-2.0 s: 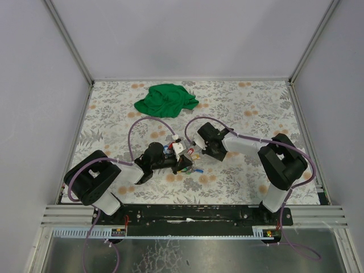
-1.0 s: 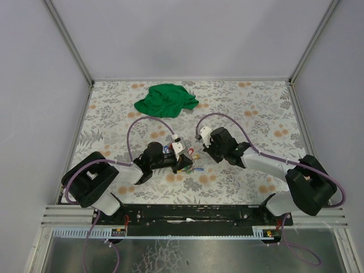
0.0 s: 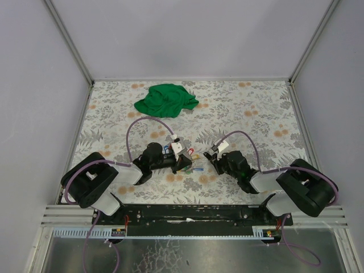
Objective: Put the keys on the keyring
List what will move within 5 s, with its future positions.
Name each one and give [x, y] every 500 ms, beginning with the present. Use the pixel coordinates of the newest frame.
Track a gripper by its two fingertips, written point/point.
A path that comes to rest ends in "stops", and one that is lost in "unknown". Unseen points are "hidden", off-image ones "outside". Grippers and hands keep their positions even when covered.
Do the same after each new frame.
key with black tag: [208, 155] [208, 155] [207, 155] [207, 155] [207, 155] [208, 156] [207, 160] [202, 165] [198, 170] [195, 173] [195, 172]
robot's left gripper: [192, 162]/[192, 162] [192, 162]/[192, 162] [192, 162]/[192, 162] [192, 162]/[192, 162] [192, 162]/[192, 163] [192, 161]/[192, 162] [190, 164]/[190, 164] [192, 170]/[192, 170] [192, 172]/[192, 173] stops
robot's right gripper: [211, 161]/[211, 161] [211, 157]/[216, 156] [209, 159]/[213, 158] [211, 162]/[214, 161] [213, 161]/[213, 161] [213, 157]/[213, 157] [208, 162]/[208, 162] [205, 169]/[205, 169] [200, 173]/[200, 173] stops

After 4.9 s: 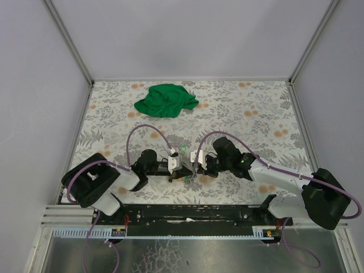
key with black tag: [195, 172] [195, 172] [195, 172] [195, 172] [195, 172] [195, 172] [195, 172] [199, 167] [212, 172] [207, 166] [203, 164]
robot's right gripper: [197, 172]/[197, 172] [200, 173]/[200, 173] [199, 174]/[199, 174] [198, 173]/[198, 173] [197, 174]/[197, 174] [200, 174]/[200, 174] [198, 174]/[198, 174] [204, 167]/[204, 167] [214, 170]/[214, 170] [208, 162]/[208, 162] [204, 160]/[207, 156]

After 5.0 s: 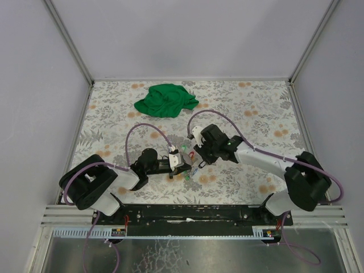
key with black tag: [202, 164] [200, 167] [196, 170] [196, 170] [197, 169] [196, 168] [195, 168] [200, 167] [198, 168] stops
robot's right gripper: [204, 160]/[207, 156] [198, 169]/[199, 164] [195, 173]/[195, 170] [195, 172]/[195, 172] [195, 169]/[195, 169] [195, 169]/[195, 169] [193, 168]/[194, 166] [198, 167]/[199, 165] [195, 168]/[196, 166] stops

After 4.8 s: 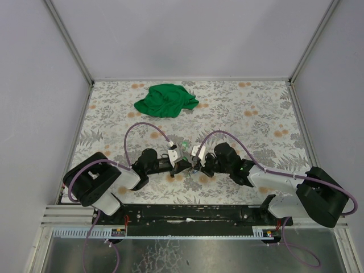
robot's right gripper: [194, 167]/[194, 167] [195, 169]/[195, 169] [195, 171]/[195, 171] [195, 171]/[195, 171] [199, 162]/[201, 158] [207, 156]/[209, 155] [206, 159]/[208, 157] [204, 158]/[207, 156] [205, 160]/[206, 159] [205, 160]/[205, 160] [201, 167]/[201, 167]

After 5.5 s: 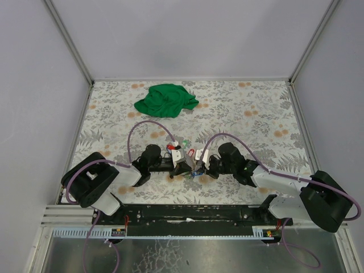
keyring with coloured key tags: [185, 159] [185, 159] [185, 159] [185, 159] [185, 159] [185, 161] [185, 164] stops
robot's left gripper: [192, 169]/[192, 169] [192, 169]/[192, 169] [192, 169]/[192, 169] [192, 169]/[192, 169] [192, 169]/[192, 170] [193, 172]/[193, 173] [194, 175]/[194, 175] [194, 177]/[194, 177] [194, 174]/[194, 175] [193, 172]/[193, 173] [192, 170]/[192, 171]

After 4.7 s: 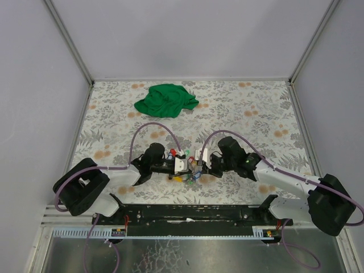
key with black tag: [200, 169] [204, 169] [210, 166] hidden hidden hidden hidden hidden hidden hidden hidden
robot's left gripper: [192, 172]/[192, 173] [191, 169]/[191, 170] [190, 168]/[190, 169] [190, 168]/[190, 169] [190, 167]/[190, 168] [191, 167]/[191, 167] [191, 167]/[191, 167] [190, 165]/[191, 167] [189, 161]/[189, 164] stops
robot's right gripper: [202, 172]/[202, 172] [205, 164]/[205, 164] [211, 168]/[211, 168] [207, 158]/[207, 158] [201, 164]/[204, 159] [195, 167]/[196, 163] [194, 169]/[194, 167] [193, 167]/[193, 167] [193, 166]/[193, 166] [192, 167]/[192, 167] [193, 171]/[194, 167]

